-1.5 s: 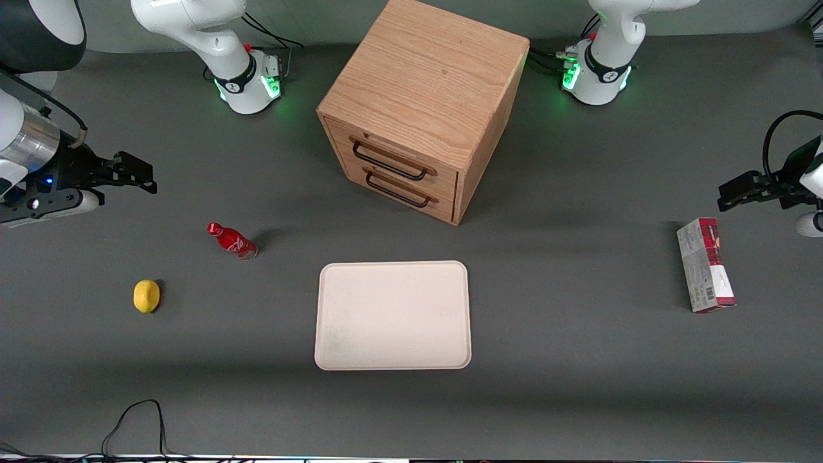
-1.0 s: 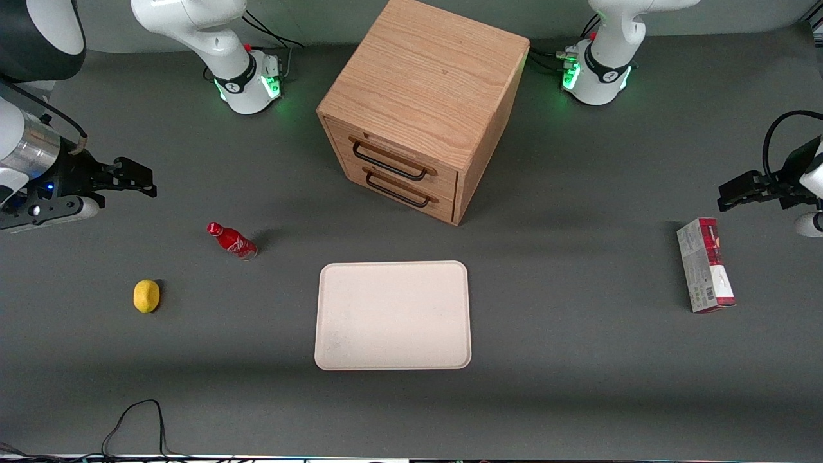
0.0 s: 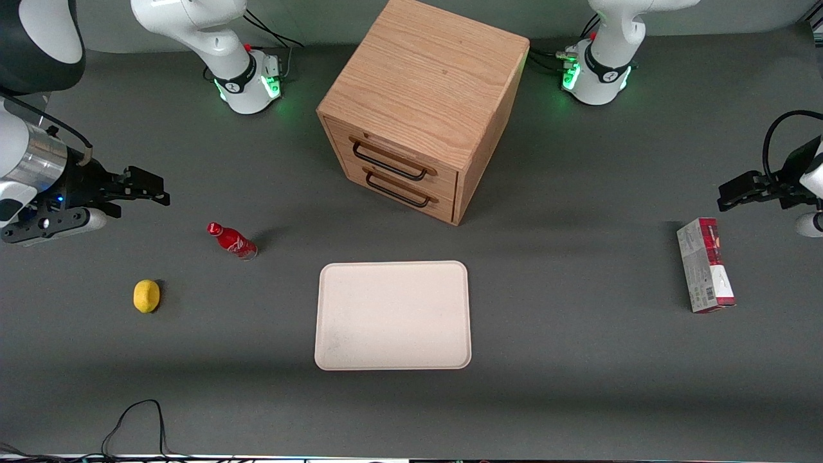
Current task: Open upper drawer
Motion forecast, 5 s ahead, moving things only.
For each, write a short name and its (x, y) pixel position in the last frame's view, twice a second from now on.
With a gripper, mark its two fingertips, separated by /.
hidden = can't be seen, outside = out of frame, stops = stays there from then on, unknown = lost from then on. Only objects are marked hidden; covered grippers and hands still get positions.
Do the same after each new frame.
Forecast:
gripper: (122, 213)/(167, 201) (151, 213)/(196, 193) (186, 233)/(225, 201) (238, 227)/(261, 182) (305, 224)/(323, 181) (336, 214)/(353, 172) (353, 204)/(369, 165) (366, 190)/(382, 151) (366, 191)/(382, 153) (367, 196)/(383, 159) (369, 199)/(386, 164)

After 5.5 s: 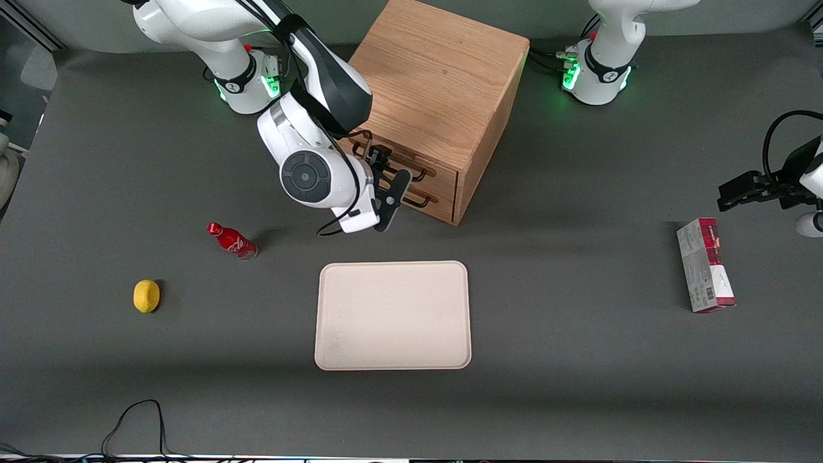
wooden upper drawer with black handle: (419, 100) (417, 106) (412, 114) (408, 122) (405, 128) (400, 137) (395, 147) (390, 157) (385, 167) (381, 174) (376, 182)
gripper: (369, 200)/(386, 165) (369, 211)/(387, 176) (364, 217)/(383, 183) (358, 223)/(377, 189) (354, 229)/(374, 194) (346, 240)/(368, 206) (340, 248)/(362, 215) (332, 259)/(355, 226) (326, 269)/(350, 236) (322, 277)/(346, 245) (316, 285)/(341, 254)

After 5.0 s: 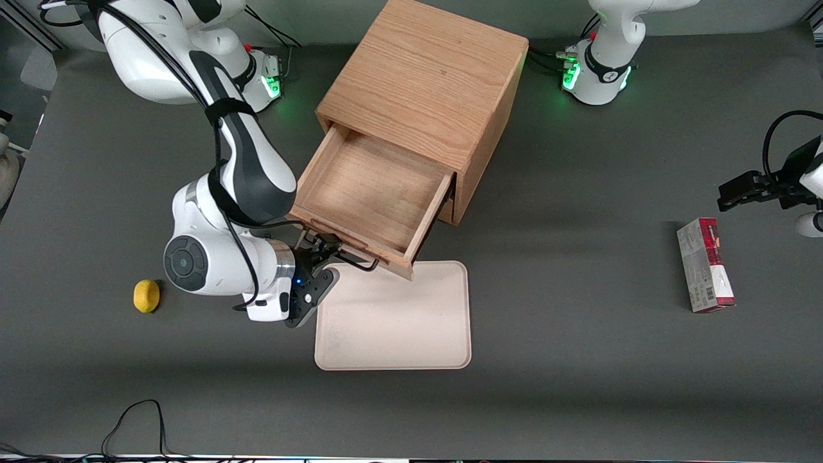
wooden upper drawer with black handle: (377, 181) (371, 191) (368, 197) (365, 203) (363, 207) stops
gripper: (317, 284)/(341, 253) (309, 294)/(334, 264) (300, 301)/(327, 270) (298, 304)/(325, 274) (296, 307)/(324, 277) (294, 309)/(321, 279) (289, 314)/(318, 283) (280, 308)/(309, 277) (237, 283)/(267, 249) (155, 221)/(194, 194) (117, 198)/(162, 187)

